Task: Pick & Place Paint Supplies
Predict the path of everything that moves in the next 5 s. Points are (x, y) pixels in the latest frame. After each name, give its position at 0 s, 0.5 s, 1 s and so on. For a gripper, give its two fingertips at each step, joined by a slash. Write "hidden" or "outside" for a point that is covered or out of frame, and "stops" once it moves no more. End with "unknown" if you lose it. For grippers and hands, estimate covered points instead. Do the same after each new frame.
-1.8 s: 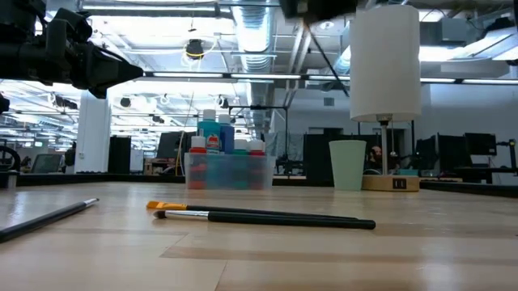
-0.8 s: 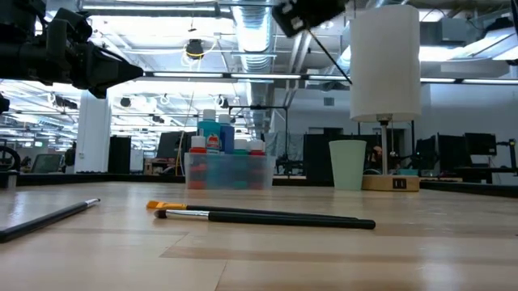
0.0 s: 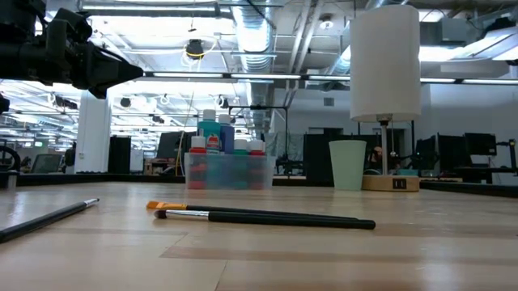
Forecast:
orange fan paintbrush: (252, 4) (286, 34) (314, 68) (314, 99) (319, 103) (321, 112) (325, 121) (330, 134) (341, 153) (343, 157) (343, 157)
robot's right gripper: outside outside (301, 32)/(301, 32) (299, 70)/(299, 70) (301, 78)/(301, 78) (303, 90)/(303, 90) (305, 93)/(305, 93) (308, 104)/(309, 104) (304, 100)/(314, 94) (319, 69)/(337, 60) outside

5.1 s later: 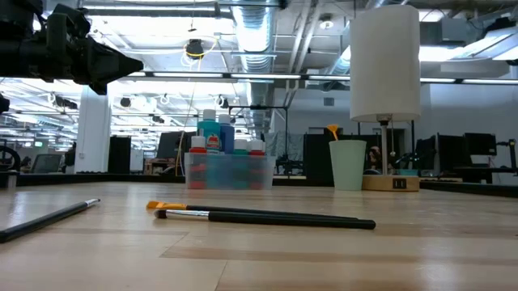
robot's right gripper: outside (363, 101)/(367, 99) (503, 149)/(503, 148) outside outside outside outside outside outside outside outside

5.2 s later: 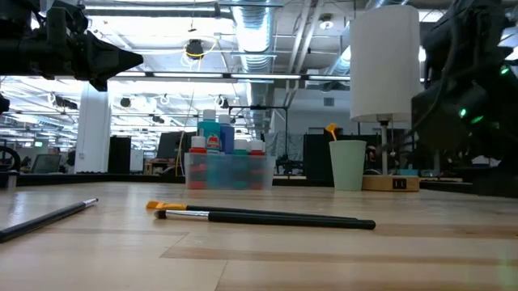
robot's right gripper: outside outside outside outside outside outside outside outside outside outside (456, 206)/(456, 206)

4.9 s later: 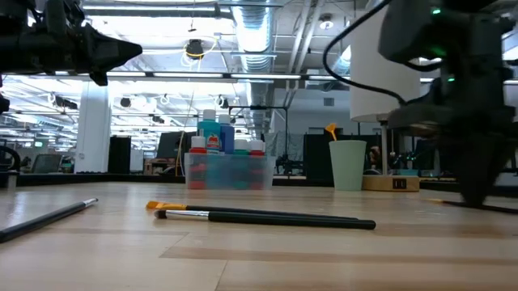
thin orange-tipped paintbrush: (487, 208) (450, 194) (399, 164) (347, 134) (321, 109) (329, 109) (331, 126) (332, 133) (341, 158) stops
robot's right gripper: (471, 207)/(471, 207) (420, 190)/(421, 190) (354, 147)/(354, 147) (322, 115)/(322, 115) (319, 96)/(319, 96) (322, 104)/(322, 104) (327, 120)/(327, 120) (326, 123)/(326, 123) (324, 123)/(327, 122) (299, 106)/(305, 106) (227, 114)/(235, 117)

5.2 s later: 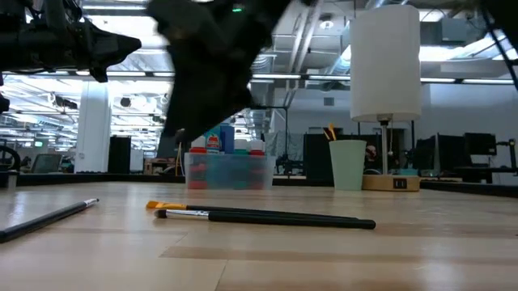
flat orange-tipped paintbrush: (253, 212) (253, 212) (272, 208) (291, 204) (287, 100) (319, 44) (339, 70) (312, 83) (281, 86) (293, 79) (323, 93)
black brush with silver ferrule: (265, 219) (265, 219) (265, 219) (265, 219) (265, 219) (265, 219) (265, 219) (266, 219) (269, 220) (279, 224) (281, 229)
robot's right gripper: (171, 133)/(186, 139) (143, 163)/(165, 168) (147, 212)/(166, 207) (194, 211)/(194, 211) (222, 99)/(222, 99) outside (321, 49)/(321, 49) (322, 53)/(322, 53) (252, 74)/(252, 74) (279, 42)/(279, 42) (309, 60)/(309, 60)

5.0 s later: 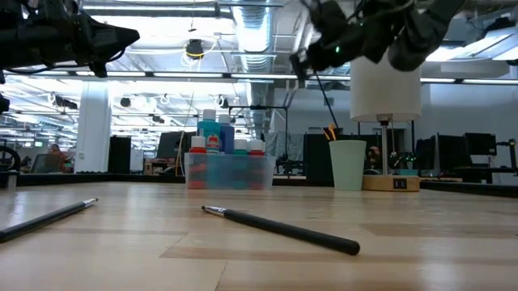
flat orange-tipped paintbrush: (323, 93) (327, 110) (337, 145) (340, 154) stops
black brush with silver ferrule: (281, 229) (280, 229) (280, 229) (280, 229) (280, 229) (280, 229) (279, 229) (285, 175) (297, 85) (321, 44) (355, 37)
robot's right gripper: (309, 60)/(309, 60) (311, 81)/(311, 81) (314, 85)/(320, 82) (263, 44)/(279, 41) (167, 100)/(192, 111) (203, 186)/(237, 188) (204, 220)/(238, 217) (234, 216)/(234, 216) (237, 73)/(237, 73) (280, 6)/(280, 6) (330, 13)/(330, 13)

